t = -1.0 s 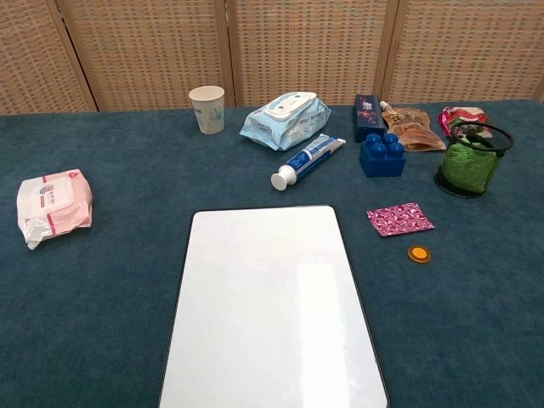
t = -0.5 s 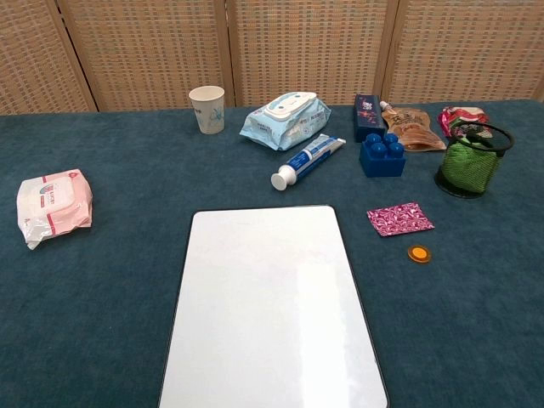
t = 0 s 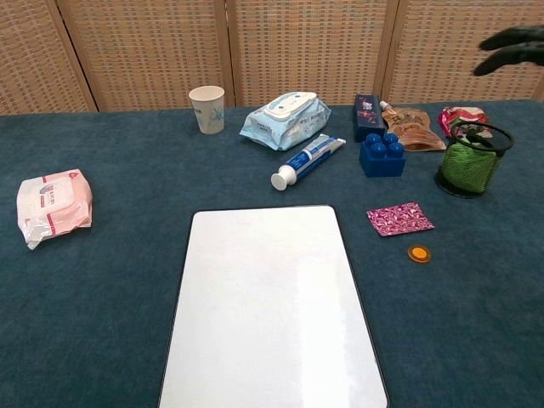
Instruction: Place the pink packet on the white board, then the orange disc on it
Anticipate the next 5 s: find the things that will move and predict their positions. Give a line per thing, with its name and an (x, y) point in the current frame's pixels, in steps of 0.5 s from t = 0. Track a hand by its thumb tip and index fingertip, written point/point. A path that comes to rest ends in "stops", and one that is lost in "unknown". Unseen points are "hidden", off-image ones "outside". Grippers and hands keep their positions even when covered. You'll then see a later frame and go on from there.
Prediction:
pink patterned packet: (400, 219) (400, 219) (400, 219) (400, 219) (400, 219) (400, 219) (392, 221) (376, 212) (328, 225) (290, 254) (281, 265)
five-fingered robot hand: (542, 140)/(475, 73) (414, 203)/(359, 154) (412, 224)/(360, 183) (421, 230)/(372, 191) (423, 235)/(376, 198) (418, 235)/(377, 203) (411, 232)/(379, 205) (394, 223)/(373, 198) (346, 237)/(331, 211) (315, 258)/(269, 200) (349, 256)/(297, 193)

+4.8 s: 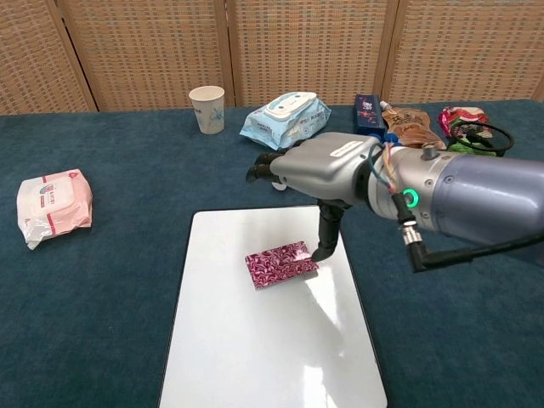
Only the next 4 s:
orange disc: (419, 253) (419, 253) (419, 253) (419, 253) (420, 254) (415, 252) (371, 242) (300, 249) (282, 257)
five-fingered robot hand: (314, 258)/(249, 180) (390, 252)/(351, 207) (426, 255)/(402, 230) (422, 264)/(401, 242) (427, 267)/(409, 246) (421, 264)/(407, 244) (376, 255)/(363, 234) (305, 262)/(293, 241) (297, 280)/(258, 222)

